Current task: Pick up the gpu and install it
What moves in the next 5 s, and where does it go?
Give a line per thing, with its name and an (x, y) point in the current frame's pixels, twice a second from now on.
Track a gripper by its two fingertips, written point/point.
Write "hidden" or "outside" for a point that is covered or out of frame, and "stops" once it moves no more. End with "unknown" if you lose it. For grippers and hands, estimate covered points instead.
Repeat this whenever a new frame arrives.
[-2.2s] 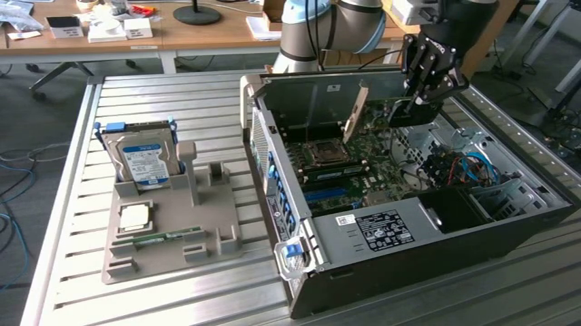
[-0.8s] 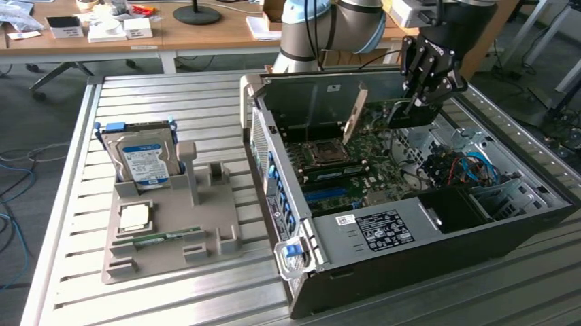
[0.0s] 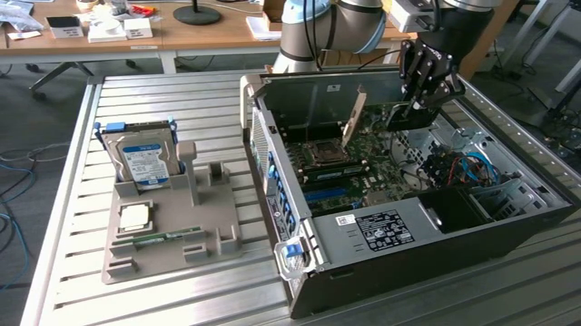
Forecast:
graphics card with metal bracket: (389, 118) (389, 118) (388, 119) (387, 120) (386, 121) (385, 122) (384, 123) (381, 125) (379, 127) stops
gripper: (407, 103)/(411, 110) (407, 103)/(411, 110) (406, 104)/(411, 112) (406, 105)/(411, 112) (406, 105)/(411, 112) (406, 105)/(410, 112) (403, 108)/(408, 115) (399, 111)/(403, 118) (396, 113)/(400, 120) stops

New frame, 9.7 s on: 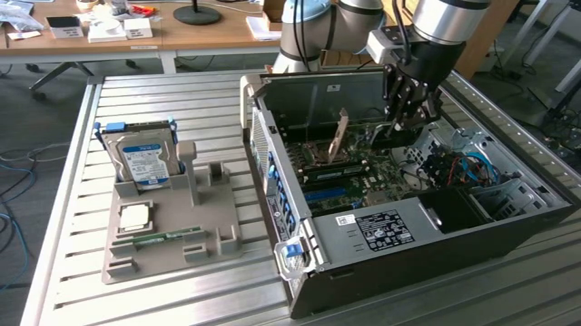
graphics card with metal bracket: (371, 137) (370, 138) (369, 139) (369, 140) (368, 141) (368, 141) (368, 141) (366, 142) (361, 145) (358, 147) (356, 149)
gripper: (390, 123)/(394, 130) (388, 126)/(392, 133) (387, 127)/(391, 134) (387, 127)/(391, 134) (387, 127)/(391, 134) (386, 128)/(390, 136) (386, 128)/(390, 136) (386, 128)/(390, 136) (384, 130)/(388, 137) (375, 136)/(379, 143) (375, 136)/(379, 143)

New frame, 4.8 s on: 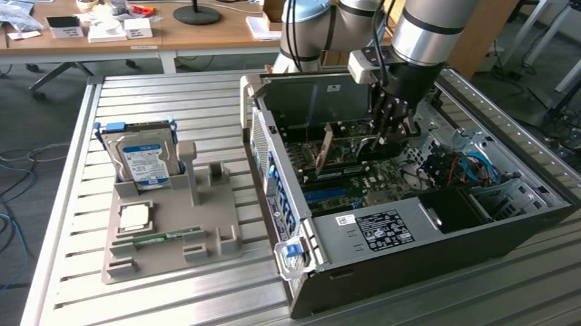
graphics card with metal bracket: (357, 149) (355, 149) (353, 150) (351, 151) (349, 151) (348, 152) (347, 152) stops
gripper: (375, 136)/(379, 143) (374, 136)/(378, 144) (371, 137)/(375, 145) (368, 138)/(372, 145) (368, 138)/(372, 145) (367, 138)/(371, 146) (365, 139)/(369, 146) stops

